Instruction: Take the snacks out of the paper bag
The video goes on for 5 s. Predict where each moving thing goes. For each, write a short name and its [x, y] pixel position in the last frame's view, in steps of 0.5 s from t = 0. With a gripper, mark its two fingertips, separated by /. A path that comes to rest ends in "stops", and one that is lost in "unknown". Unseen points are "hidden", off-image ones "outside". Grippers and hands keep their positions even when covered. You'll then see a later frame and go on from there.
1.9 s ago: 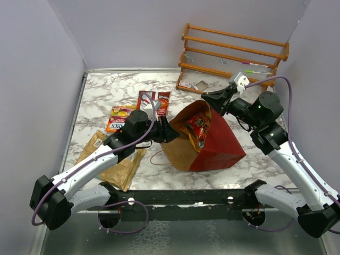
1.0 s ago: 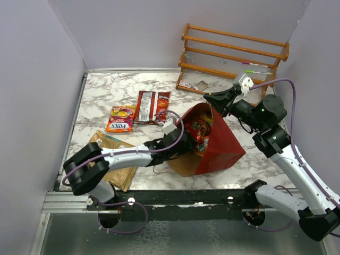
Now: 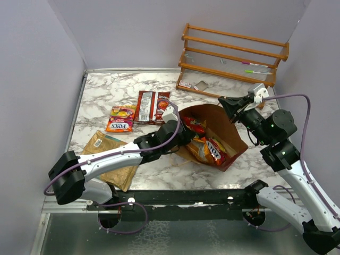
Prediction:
red paper bag: [212, 136] [211, 137] [211, 138] [210, 138] [210, 138] [211, 138] [211, 137] [211, 137] [211, 137] [211, 137] [202, 146]
orange Kettle chips bag: [199, 146] [175, 128] [150, 110] [128, 100] [110, 110] [112, 127] [114, 138] [113, 143] [111, 151] [110, 153] [108, 153]
small red snack packet: [195, 125] [200, 127] [206, 128] [210, 129] [210, 129] [211, 129] [211, 129] [211, 129] [211, 129] [211, 129] [201, 133]
teal Fox's candy bag: hidden hidden hidden [202, 135] [202, 135] [203, 135] [203, 135] [203, 135] [203, 135] [203, 135] [195, 140]
robot's left gripper: [195, 133]/[195, 133] [204, 118]/[204, 118] [190, 87]/[190, 87] [137, 88]/[137, 88] [116, 101]/[116, 101] [116, 114]/[116, 114] [108, 130]/[108, 130] [101, 143]/[101, 143] [96, 159]/[97, 157] [90, 167]/[93, 158] [81, 144]/[94, 126]
robot's right gripper: [220, 97]/[221, 97] [223, 94]/[224, 93] [231, 92]/[232, 92] [233, 93]/[233, 92] [233, 93]/[234, 93] [234, 93]/[235, 92] [234, 93]/[234, 92] [234, 93]/[234, 92] [234, 93]/[234, 92] [234, 92]/[234, 92] [204, 111]/[204, 111]

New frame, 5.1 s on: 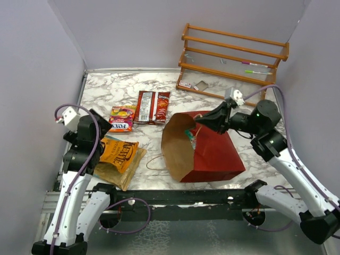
red paper bag: [201, 148] [201, 148] [204, 148] [207, 149] [208, 157] stops
small red snack packet: [199, 133] hidden [200, 137] [201, 135] hidden hidden hidden [201, 143] [190, 146] [163, 130] [149, 116]
teal Fox's candy bag: [193, 141] [193, 142] [195, 145] [197, 145] hidden [205, 159] [205, 158] [204, 155] [203, 151] stops
orange Fox's candy bag: hidden hidden hidden [208, 156] hidden hidden hidden [213, 165] stops
robot's left gripper: [87, 135]/[103, 120] [144, 122]/[156, 127] [171, 145]/[178, 153] [184, 150]/[197, 155] [190, 148]/[204, 155] [190, 145]/[204, 151] [192, 139]/[205, 143] [196, 142]/[197, 142] [184, 142]/[184, 142] [155, 128]/[155, 128] [137, 117]/[137, 117]
robot's right gripper: [196, 119]/[196, 119] [203, 130]/[203, 130] [209, 137]/[209, 137] [221, 135]/[221, 134] [212, 145]/[212, 145] [215, 142]/[215, 141] [216, 140]/[216, 140] [217, 134]/[218, 133] [220, 129]/[220, 129] [223, 128]/[223, 128] [223, 128]/[224, 128]

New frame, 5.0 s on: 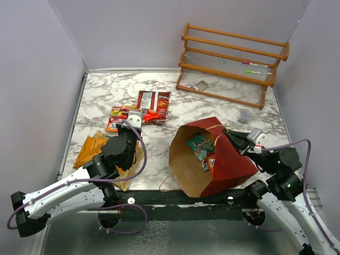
small red snack packet: [148, 115] [117, 99] [97, 98] [93, 108] stops
robot's left gripper: [135, 115]/[135, 115] [112, 96]/[112, 96] [93, 95]/[93, 95] [95, 102]/[98, 100] [98, 106]/[105, 97] [136, 100]/[146, 97] [147, 100]/[159, 101] [182, 147]/[192, 154] [190, 155]/[203, 163] [194, 153]/[207, 157] [194, 151]/[208, 149]

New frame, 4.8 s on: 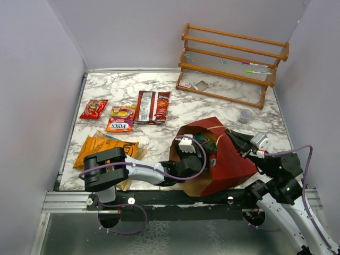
teal Fox's candy bag: [203, 149] [205, 147] [204, 147] [203, 147] [200, 146] [193, 145] [186, 144] [166, 131] [154, 117] [132, 115] [129, 113]
robot's left gripper: [193, 152]/[209, 153] [196, 149]/[210, 144] [192, 149]/[205, 144] [196, 141]/[199, 140] [193, 135]/[193, 135] [195, 141]/[195, 141] [190, 140]/[190, 140] [164, 121]/[164, 121] [149, 102]/[149, 102] [131, 99]/[131, 99] [127, 96]/[127, 96]

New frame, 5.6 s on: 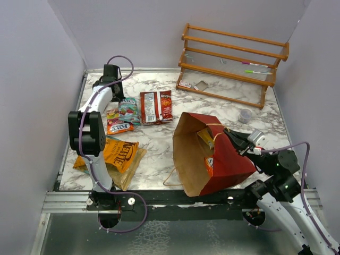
red paper bag: [210, 154] [210, 154] [210, 154] [216, 161] [219, 163] stops
orange Fox's candy bag: [214, 166] [214, 166] [214, 165] [220, 170] [223, 173] [222, 173] [222, 173] [222, 172] [223, 172] [223, 171] [222, 169]
yellow snack packet: [206, 138] [206, 138] [207, 138] [210, 143] stops
robot's left gripper: [119, 100]/[119, 100] [115, 103]/[119, 103] [122, 91]/[134, 90] [149, 103]/[161, 108] [174, 130]/[179, 142] [207, 168]/[206, 183] [218, 167]/[217, 177] [213, 167]/[212, 177] [211, 162]/[211, 173] [216, 163]/[215, 172] [213, 164]/[213, 164]
robot's right gripper: [225, 128]/[225, 128] [225, 128]/[225, 128] [226, 128]/[226, 128] [241, 131]/[242, 131] [236, 131]/[236, 130] [235, 130]/[235, 129] [234, 131]/[234, 131] stops

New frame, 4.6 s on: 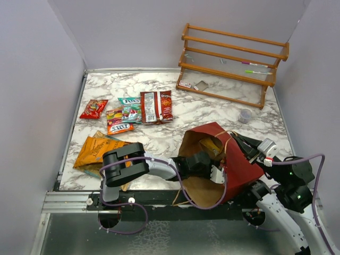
orange Fox's candy bag: [224, 171] [221, 168] [210, 156] [199, 143] [187, 130] [160, 108] [136, 105] [131, 101] [128, 98] [128, 94] [129, 90]
robot's left gripper: [216, 164]/[215, 171] [213, 162]/[213, 162] [205, 153]/[205, 153] [193, 134]/[193, 134] [174, 115]/[174, 115] [145, 91]/[145, 91] [122, 100]/[122, 100] [123, 96]/[123, 96] [117, 101]/[118, 101] [106, 89]/[122, 86] [138, 87]/[156, 91]

